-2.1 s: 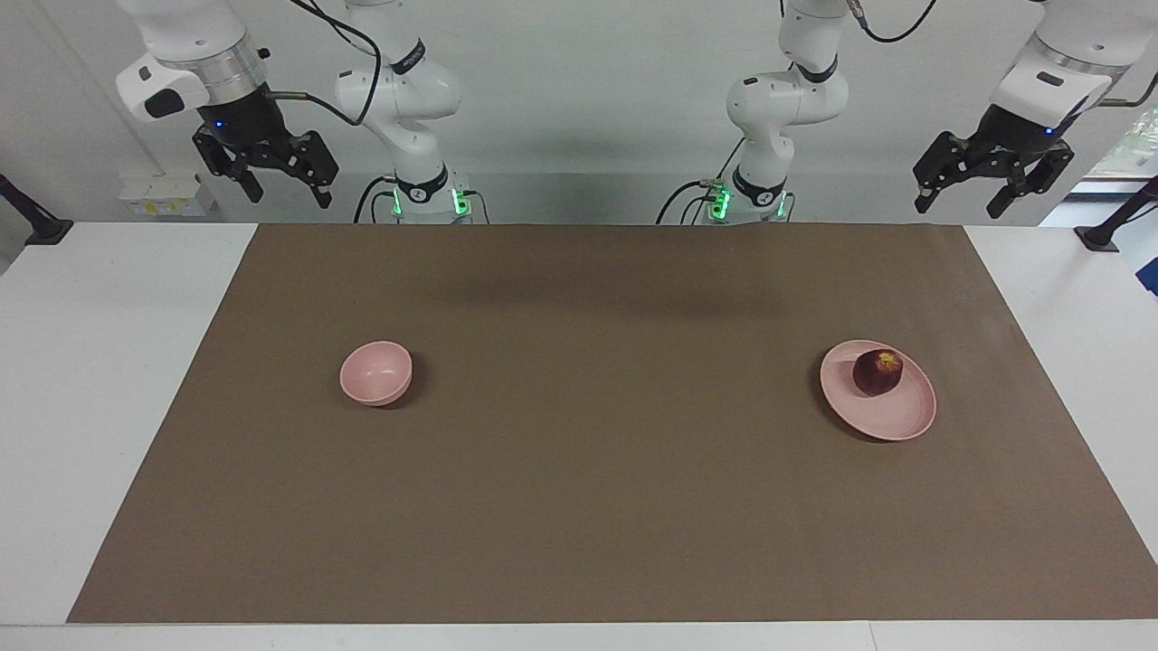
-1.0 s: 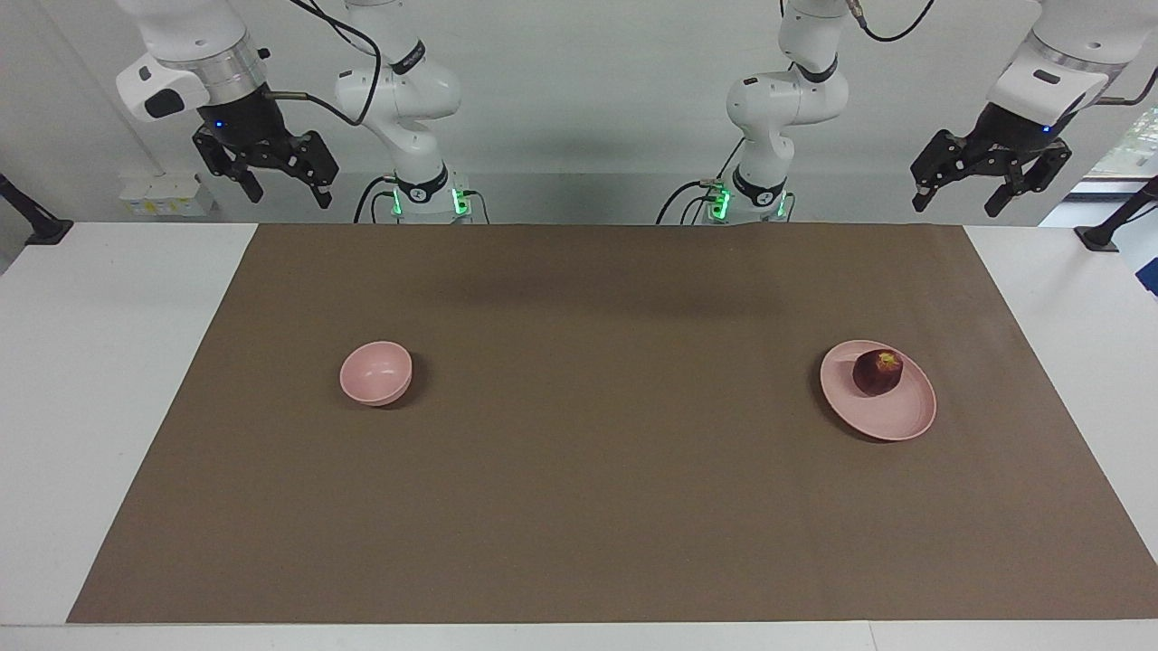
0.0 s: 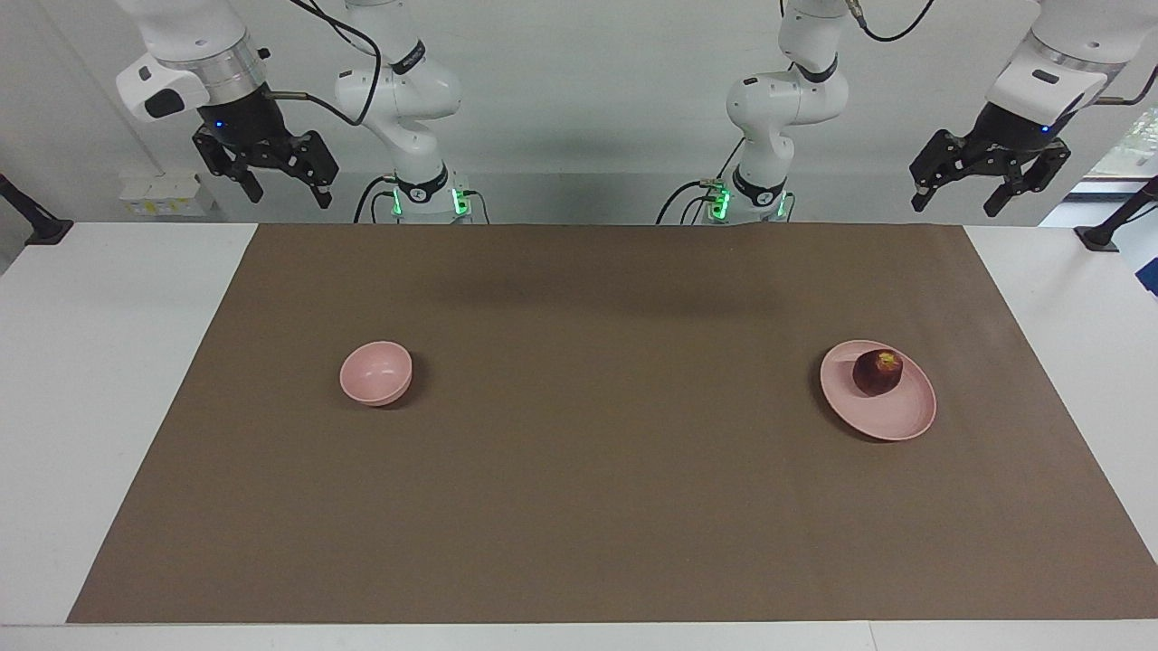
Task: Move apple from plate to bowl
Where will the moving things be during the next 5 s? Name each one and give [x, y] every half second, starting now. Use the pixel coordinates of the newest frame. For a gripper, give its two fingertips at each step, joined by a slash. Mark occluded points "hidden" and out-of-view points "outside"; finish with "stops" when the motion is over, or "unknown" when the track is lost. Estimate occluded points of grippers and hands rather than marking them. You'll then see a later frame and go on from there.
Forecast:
robot's left gripper: [919, 207]/[987, 211] [919, 207]/[987, 211] [919, 207]/[987, 211] [919, 207]/[987, 211] [918, 207]/[986, 211] [914, 207]/[982, 211] [914, 207]/[983, 212] [908, 240]/[974, 244] [891, 306]/[949, 307] [866, 357]/[915, 356] [857, 367]/[905, 365]

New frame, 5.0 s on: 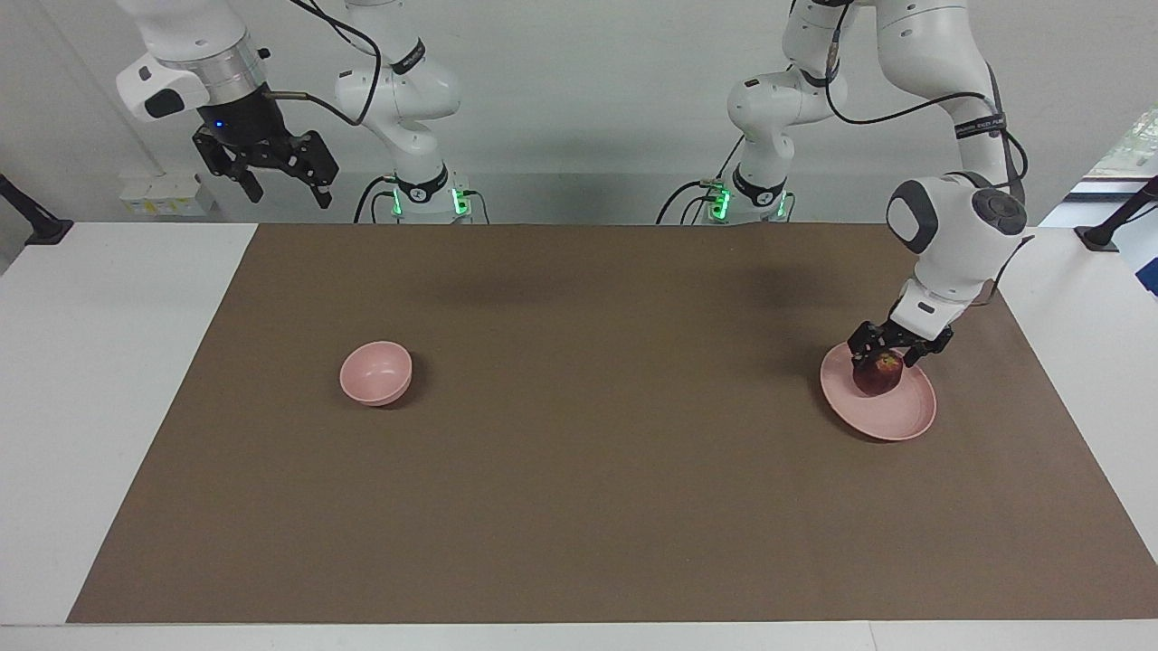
dark red apple: [878, 371] [878, 371] [891, 374] [891, 372] [828, 362] [734, 351] [686, 340] [656, 330] [642, 324] stops
robot's left gripper: [857, 367]/[905, 365] [856, 367]/[903, 366] [872, 371]/[907, 371] [890, 368]/[927, 367] [819, 359]/[854, 361] [717, 339]/[747, 347] [677, 329]/[703, 340] [653, 320]/[676, 334] [642, 311]/[662, 327] stops
robot's right gripper: [260, 196]/[324, 202] [260, 196]/[324, 202] [260, 196]/[324, 202] [260, 196]/[324, 202] [260, 196]/[324, 202] [260, 196]/[324, 202] [260, 196]/[324, 202] [260, 196]/[324, 202] [260, 196]/[324, 202] [260, 196]/[324, 202] [312, 211]/[369, 213]

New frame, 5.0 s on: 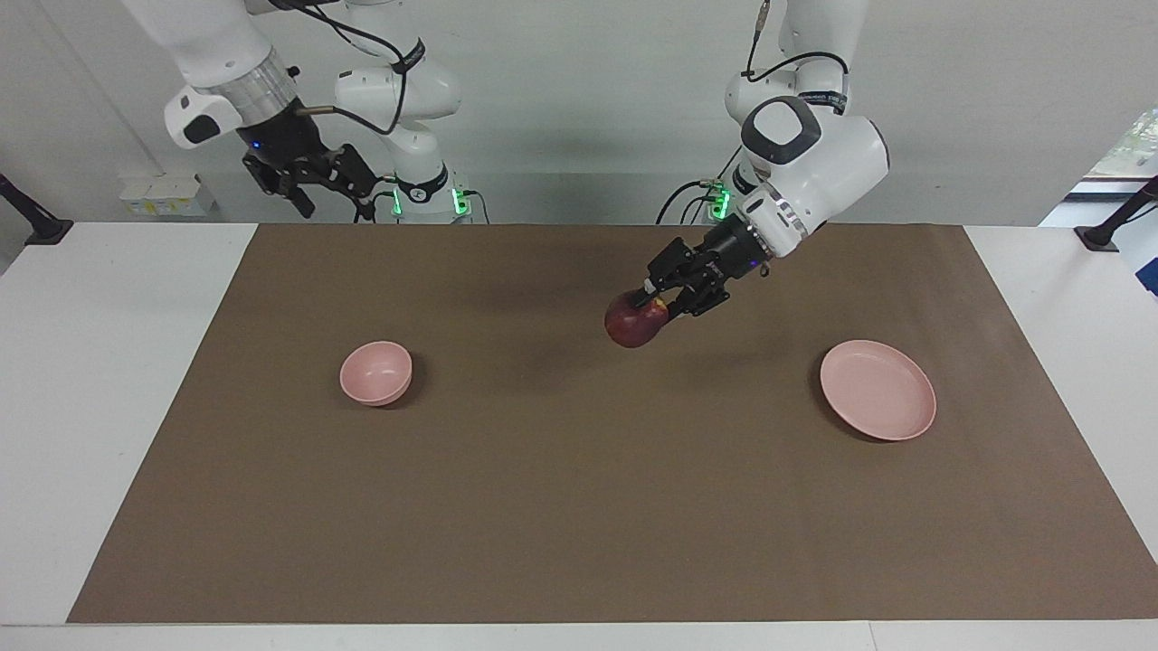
dark red apple: [635, 318] [630, 316] [626, 315] [627, 315] [628, 315] [623, 318] [593, 332] [536, 352] [450, 353] [415, 353] [383, 363]
robot's left gripper: [635, 305]/[655, 322] [632, 304]/[652, 321] [626, 298]/[647, 316] [625, 297]/[646, 316] [623, 297]/[645, 316] [623, 296]/[645, 315] [621, 284]/[655, 314] [657, 309]/[702, 334] [724, 326]/[779, 343] [807, 307]/[871, 318] [882, 250]/[949, 255]
robot's right gripper: [312, 211]/[369, 213] [506, 305]/[533, 330] [577, 305]/[585, 347] [603, 292]/[611, 334] [614, 296]/[622, 329] [613, 297]/[621, 329] [575, 319]/[585, 347] [523, 341]/[542, 364] [428, 341]/[463, 355] [393, 340]/[431, 348] [359, 353]/[397, 359]

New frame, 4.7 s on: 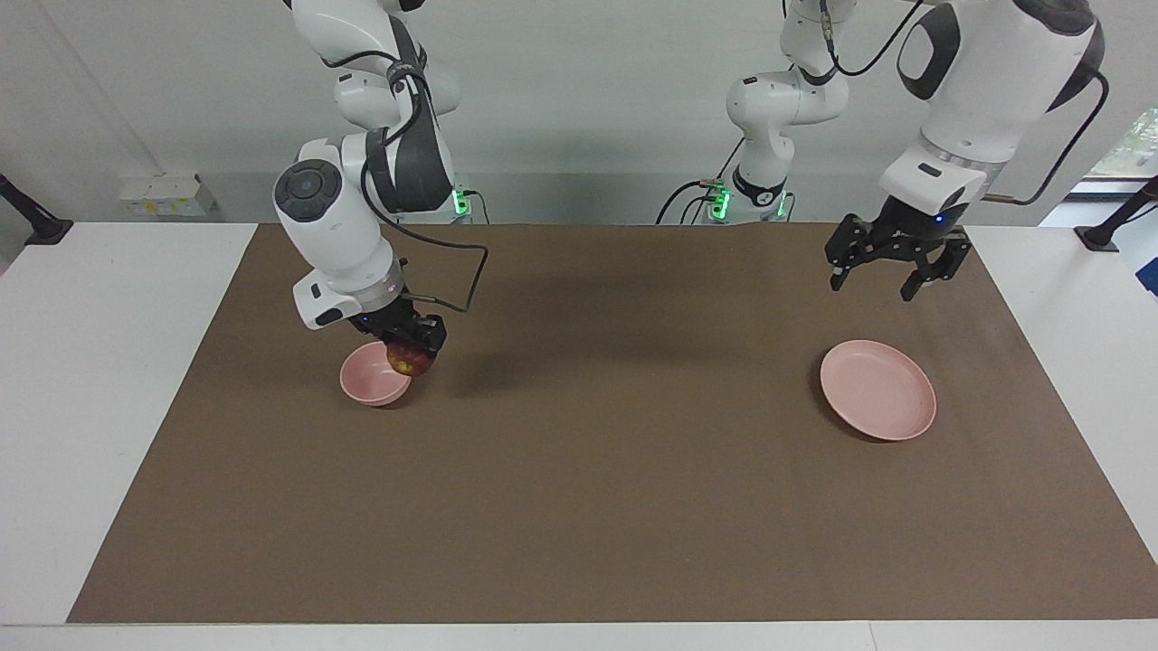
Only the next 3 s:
dark red apple: [411, 354] [362, 369] [371, 374] stops
robot's left gripper: [839, 285]/[905, 294] [887, 246]/[955, 250] [888, 237]/[956, 241] stops
robot's right gripper: [393, 343]/[431, 351] [343, 359]/[380, 365] [357, 364]/[392, 370] [360, 375]/[395, 381] [352, 361]/[399, 369] [304, 309]/[361, 318] [259, 193]/[325, 199]

